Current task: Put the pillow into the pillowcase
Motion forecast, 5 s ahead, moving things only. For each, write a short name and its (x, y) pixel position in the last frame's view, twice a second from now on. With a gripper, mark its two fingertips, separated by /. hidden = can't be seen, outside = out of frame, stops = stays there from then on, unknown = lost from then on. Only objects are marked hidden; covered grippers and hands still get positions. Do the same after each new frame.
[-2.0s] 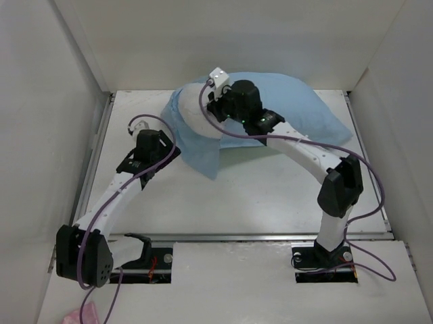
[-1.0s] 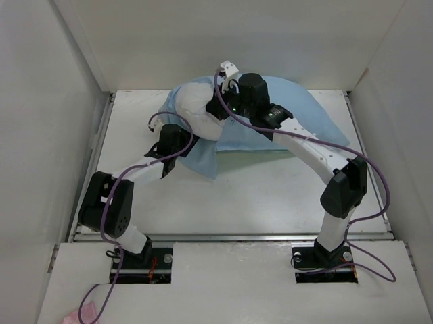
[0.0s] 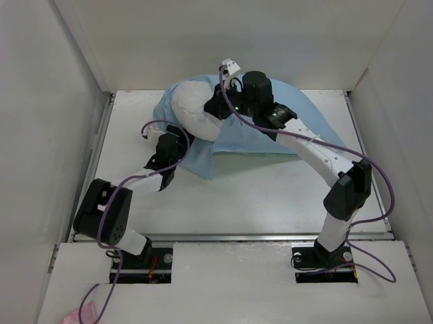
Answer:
white pillow: (239, 113) (240, 114) (241, 114) (244, 119) (247, 127) (247, 129) (247, 131) (248, 134) (246, 136) stops
blue and green pillowcase: (246, 119) (247, 119) (248, 119) (250, 124) (248, 129) (248, 131) (248, 133) (248, 136) (247, 138) stops
robot's left gripper: (189, 138)/(194, 129) (184, 134)/(190, 124) (193, 131)/(198, 124) (185, 138)/(186, 138) (170, 144)/(171, 143) (171, 143)/(172, 142) (173, 143)/(174, 142) (177, 145)/(190, 141) (155, 147)/(176, 133) (167, 146)/(168, 145) (187, 117)/(193, 115)
robot's right gripper: (202, 107)/(202, 107) (202, 106)/(202, 106) (204, 109)/(204, 109) (199, 119)/(199, 119) (189, 146)/(189, 146) (185, 139)/(192, 128) (183, 141)/(183, 141) (183, 147)/(186, 144) (204, 130)/(210, 126) (209, 139)/(216, 134) (204, 138)/(207, 136)

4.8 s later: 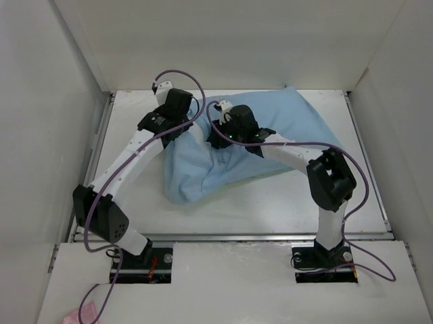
blue and green pillowcase: (245, 139) (242, 137) (242, 137) (242, 137) (243, 138) (244, 138) (243, 138) (243, 138) (239, 102) (233, 89) (237, 132)
robot's left gripper: (181, 124)/(183, 123) (188, 121)/(212, 113) (157, 123)/(173, 112) (173, 128)/(175, 127) (200, 116)/(202, 116) (199, 132)/(225, 132) (146, 104)/(172, 92) (152, 130)/(171, 119) (177, 98)/(178, 97) (140, 93)/(148, 89) (115, 161)/(134, 137)
robot's right gripper: (206, 143)/(209, 141) (209, 139)/(215, 135) (220, 130)/(227, 126) (227, 136)/(235, 133) (231, 138)/(239, 136) (242, 128)/(258, 127) (295, 80)/(316, 87) (294, 87)/(311, 93) (293, 85)/(293, 85) (326, 61)/(327, 61) (334, 109)/(350, 124)

